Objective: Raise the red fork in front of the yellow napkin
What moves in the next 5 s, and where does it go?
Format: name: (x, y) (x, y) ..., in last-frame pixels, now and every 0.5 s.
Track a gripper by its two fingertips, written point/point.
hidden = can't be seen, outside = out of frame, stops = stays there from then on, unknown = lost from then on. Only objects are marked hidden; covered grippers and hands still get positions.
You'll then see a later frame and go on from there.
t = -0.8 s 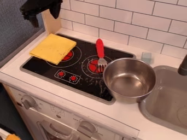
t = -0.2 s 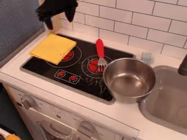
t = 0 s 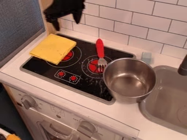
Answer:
red-handled fork: (101, 55) (101, 55) (101, 55) (101, 55) (101, 56) (100, 55) (99, 54) (88, 44) (65, 50) (52, 58) (48, 64)
black robot gripper: (58, 30)/(78, 24) (77, 40)/(97, 36) (84, 49)/(104, 45) (90, 53)/(106, 50) (95, 53)/(105, 51) (93, 51)/(102, 50) (91, 50)/(100, 49) (77, 40)/(86, 38) (53, 45)/(62, 42) (39, 54)/(48, 50) (35, 61)/(44, 56)

